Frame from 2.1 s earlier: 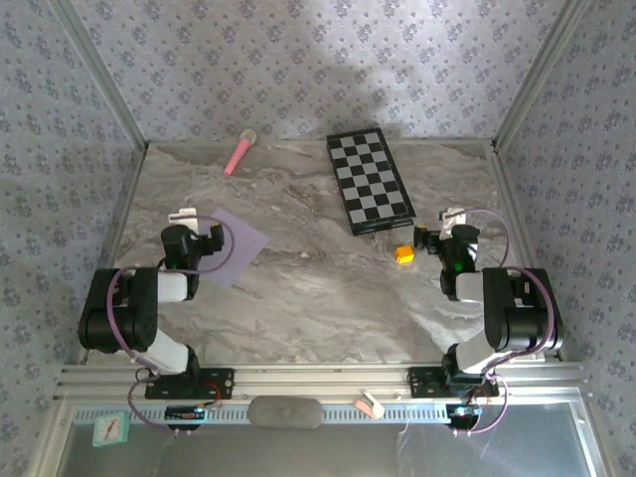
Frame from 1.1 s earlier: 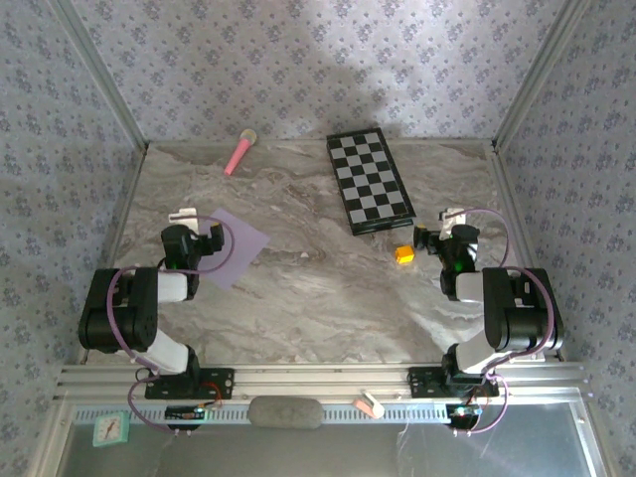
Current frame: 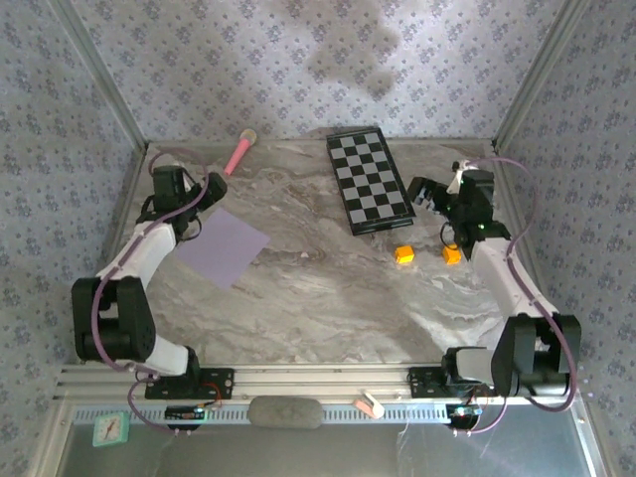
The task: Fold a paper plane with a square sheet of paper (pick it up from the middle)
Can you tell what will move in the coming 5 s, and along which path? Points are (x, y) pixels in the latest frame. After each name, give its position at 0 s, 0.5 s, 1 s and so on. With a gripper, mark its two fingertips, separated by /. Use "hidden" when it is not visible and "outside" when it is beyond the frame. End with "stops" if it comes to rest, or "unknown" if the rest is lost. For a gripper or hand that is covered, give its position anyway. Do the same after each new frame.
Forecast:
purple square paper sheet: (222, 247) (223, 247) (225, 247) (265, 264) (282, 281) (284, 281) (285, 281) (302, 288) stops
robot's left gripper: (192, 203)/(218, 184) (214, 238)/(234, 213) (229, 235)/(252, 216) (273, 252)/(300, 244) (281, 267)/(311, 260) (239, 268)/(266, 252) (232, 270)/(260, 250) (258, 280)/(290, 266) (283, 284)/(317, 280) (282, 286)/(317, 284) (283, 288)/(316, 286)
robot's right gripper: (416, 184)/(447, 195) (387, 196)/(413, 210) (382, 198)/(408, 212) (381, 199)/(408, 213) (377, 203)/(404, 216) (306, 243)/(324, 246) (293, 255)/(312, 258) (314, 258)/(335, 264) (357, 234)/(385, 250) (363, 233)/(390, 251) (363, 233)/(390, 250)

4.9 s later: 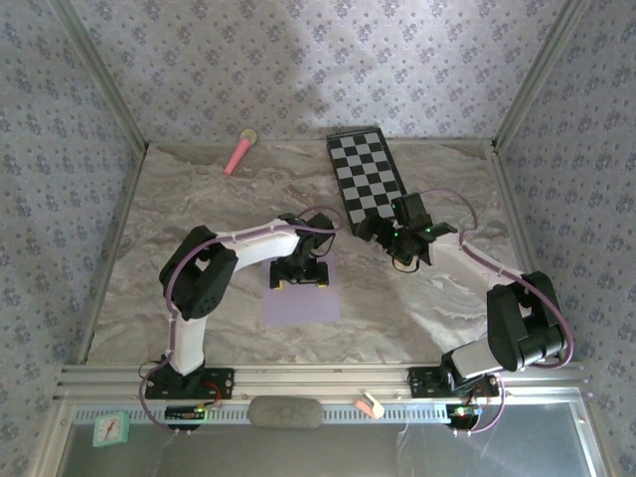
purple square paper sheet: (302, 288) (300, 288) (300, 287) (304, 279) (309, 269) (312, 267) (312, 270) (309, 270) stops
robot's left gripper: (283, 288)/(316, 286) (283, 288)/(316, 286) (284, 288)/(314, 286) (301, 270)/(311, 268) (312, 255)/(317, 253) (304, 266)/(309, 265) (302, 269)/(307, 267) (288, 272)/(303, 267) (288, 280)/(306, 273) (287, 282)/(298, 278) (287, 282)/(300, 277)
robot's right gripper: (363, 233)/(391, 250) (364, 233)/(390, 250) (364, 231)/(390, 249) (362, 230)/(387, 248) (345, 236)/(360, 246) (325, 259)/(331, 262) (320, 270)/(323, 271) (319, 270)/(322, 271) (317, 268)/(321, 270) (332, 245)/(340, 249) (340, 248)/(350, 254)

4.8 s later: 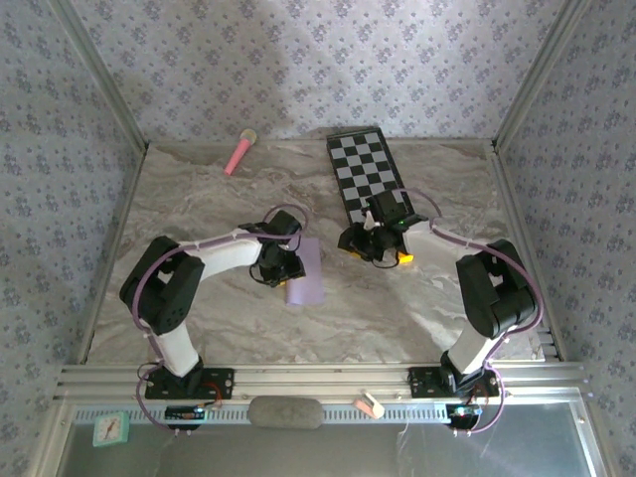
robot's left gripper: (287, 282)/(299, 277) (286, 283)/(301, 278) (286, 284)/(301, 279) (286, 285)/(302, 280) (286, 285)/(301, 280) (286, 286)/(302, 280) (286, 286)/(301, 281) (286, 287)/(301, 281) (285, 287)/(301, 282) (286, 284)/(302, 278) (287, 261)/(301, 255)
robot's right gripper: (340, 247)/(349, 252) (335, 247)/(346, 253) (332, 248)/(342, 254) (325, 257)/(334, 261) (340, 243)/(348, 247) (339, 245)/(347, 250) (324, 260)/(332, 264) (316, 263)/(323, 267) (311, 263)/(317, 266) (315, 269)/(319, 270) (317, 271)/(320, 271)

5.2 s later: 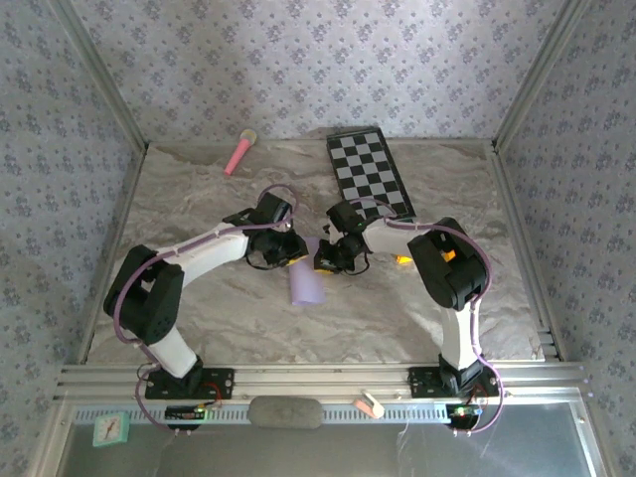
robot's left gripper: (299, 258)/(305, 255) (307, 273)/(308, 272) (303, 276)/(304, 275) (281, 279)/(282, 279) (299, 264)/(300, 263) (291, 270)/(292, 270) (289, 260)/(290, 259) (291, 257)/(292, 256) (284, 241)/(285, 240) (291, 247)/(292, 246) (271, 235)/(272, 234)

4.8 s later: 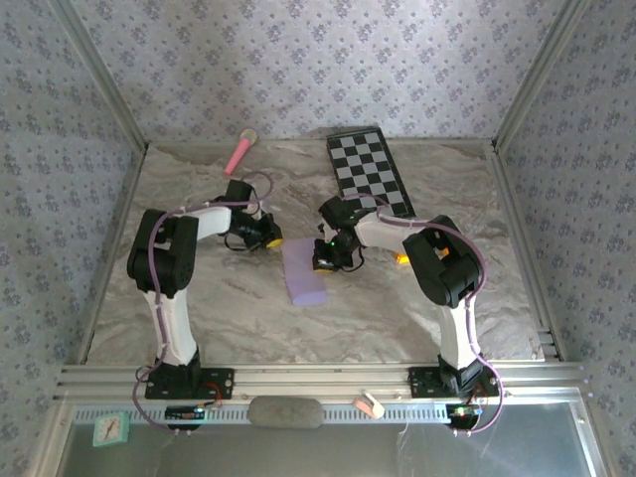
robot's left gripper: (280, 241)/(281, 240) (283, 241)/(284, 241) (292, 257)/(293, 257) (271, 239)/(272, 238) (298, 265)/(299, 264) (283, 269)/(284, 268) (300, 271)/(301, 270) (296, 288)/(297, 288) (280, 296)/(280, 295) (300, 285)/(300, 285) (294, 300)/(294, 300)

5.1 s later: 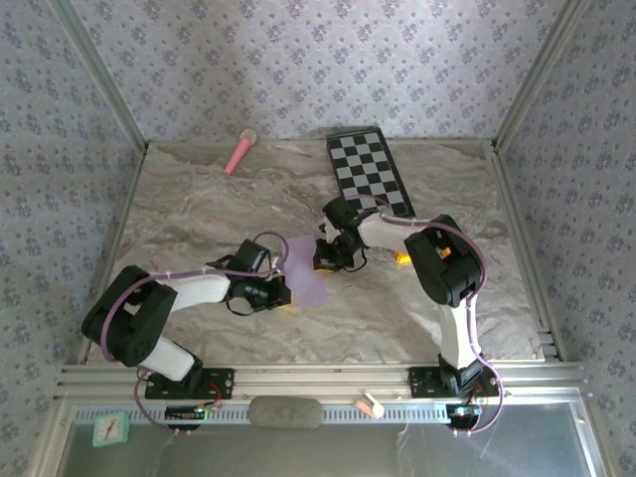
robot's left gripper: (291, 304)/(291, 303) (285, 299)/(286, 299) (295, 304)/(296, 304) (288, 296)/(289, 295) (294, 265)/(294, 264) (274, 257)/(275, 256) (287, 256)/(292, 251) (297, 261)/(301, 254) (294, 266)/(298, 259) stops
robot's right gripper: (321, 275)/(322, 275) (321, 275)/(322, 275) (321, 275)/(322, 275) (321, 275)/(322, 275) (321, 275)/(322, 275) (321, 275)/(322, 275) (317, 262)/(324, 264) (328, 269)/(343, 274) (327, 276)/(341, 282) (324, 280)/(338, 286) (323, 291)/(334, 295)

